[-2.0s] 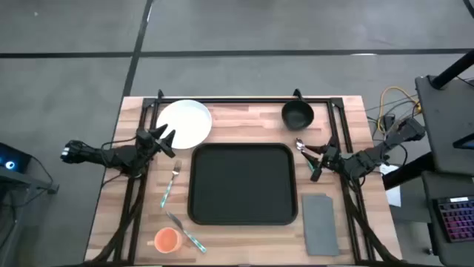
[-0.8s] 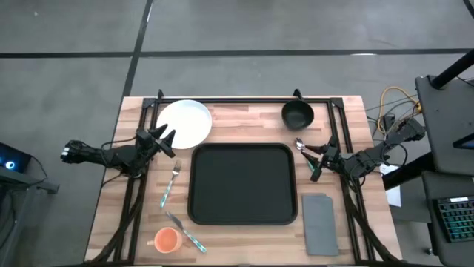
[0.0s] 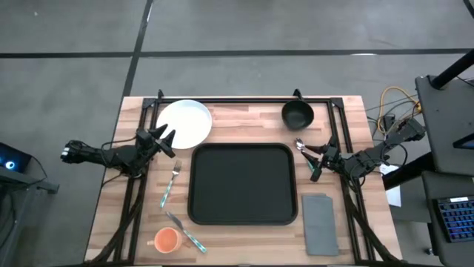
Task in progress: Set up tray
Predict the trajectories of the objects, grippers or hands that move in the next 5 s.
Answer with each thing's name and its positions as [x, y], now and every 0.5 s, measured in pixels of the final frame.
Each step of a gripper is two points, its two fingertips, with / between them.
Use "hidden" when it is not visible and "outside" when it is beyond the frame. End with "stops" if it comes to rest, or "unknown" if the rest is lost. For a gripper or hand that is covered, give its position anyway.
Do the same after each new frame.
robot's left gripper: [168, 125]/[175, 130] [168, 125]/[175, 130] [168, 125]/[175, 130] [168, 125]/[175, 130] [168, 125]/[175, 130] [168, 125]/[175, 130] [168, 125]/[175, 130] [168, 125]/[175, 130] [169, 126]/[176, 131] [186, 145]/[189, 155] [197, 189]/[193, 200]

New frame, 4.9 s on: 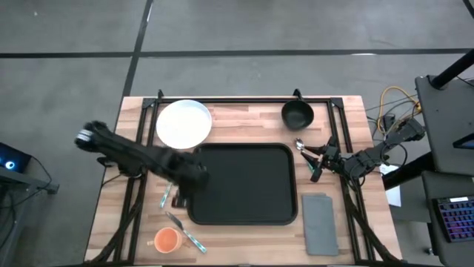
orange mug: [167, 240] hidden hidden hidden hidden [170, 236] [173, 220] [194, 178] [199, 154] [203, 152] [204, 152]
robot's left gripper: [197, 182]/[194, 193] [197, 213]/[190, 224] [184, 221]/[177, 231] [176, 228]/[169, 239] [173, 220]/[170, 230] [170, 231]/[170, 231] [178, 214]/[178, 214] [202, 165]/[202, 165] [202, 138]/[202, 138] [210, 139]/[210, 139] [208, 143]/[208, 143]
robot's right gripper: [301, 152]/[304, 147] [301, 152]/[304, 148] [300, 153]/[303, 148] [301, 153]/[303, 148] [300, 153]/[303, 149] [300, 153]/[303, 148] [300, 153]/[303, 149] [297, 166]/[298, 160] [297, 170]/[297, 165] stops

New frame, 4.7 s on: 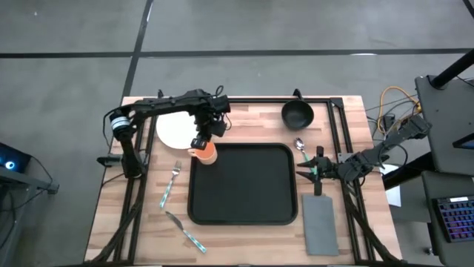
robot's left gripper: [208, 140]/[208, 140] [209, 142]/[209, 142] [208, 139]/[208, 140] [207, 139]/[207, 140] [202, 135]/[202, 136] [172, 143]/[172, 144] [173, 145]/[174, 148] [179, 139]/[180, 142] [193, 106]/[196, 108] [202, 111]/[206, 112] [210, 115]/[213, 116]

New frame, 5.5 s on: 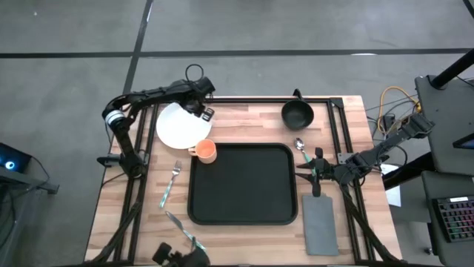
robot's left gripper: [193, 108]/[196, 110] [185, 98]/[188, 101] [184, 100]/[186, 102] [184, 100]/[185, 103] [183, 104]/[183, 104] [175, 97]/[178, 101] [169, 100]/[172, 104] [168, 105]/[171, 108] [167, 111]/[167, 111] [164, 103]/[164, 103] [164, 99]/[164, 99]

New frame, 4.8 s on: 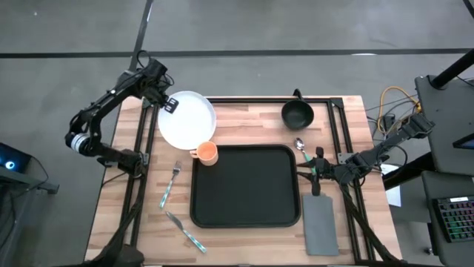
white plate: [187, 120] [196, 119] [205, 118] [215, 127] [226, 150] [237, 174] [243, 187] stops
robot's left gripper: [164, 102]/[164, 102] [168, 94]/[168, 94] [179, 81]/[179, 81] [198, 106]/[198, 106] [225, 142]/[225, 142] [236, 153]/[236, 153] [239, 155]/[239, 155] [234, 153]/[234, 153] [234, 155]/[234, 155] [234, 155]/[234, 155] [237, 152]/[238, 154]

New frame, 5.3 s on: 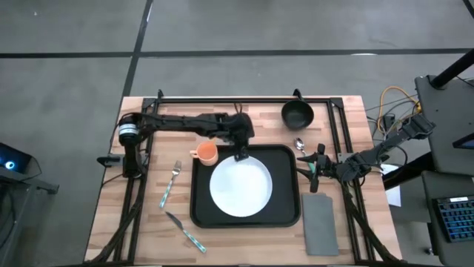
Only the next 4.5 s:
black bowl: [298, 115] [298, 115] [298, 115] [298, 115] [298, 115] [297, 115] [296, 116] [286, 119] [266, 130] [250, 132]
robot's left gripper: [247, 138]/[248, 142] [251, 124]/[252, 128] [243, 131]/[244, 135] [241, 130]/[241, 134] [238, 131]/[238, 134] [236, 132]/[237, 135] [237, 132]/[237, 136] [241, 138]/[240, 142] [239, 140]/[238, 143] [233, 146]/[231, 149]
robot's right gripper: [294, 167]/[296, 159] [298, 151]/[302, 141] [315, 111]/[324, 108] [309, 112]/[318, 111] [308, 113]/[317, 113] [307, 120]/[313, 120] [311, 111]/[311, 111] [294, 113]/[294, 113] [275, 123]/[275, 123] [256, 123]/[256, 123]

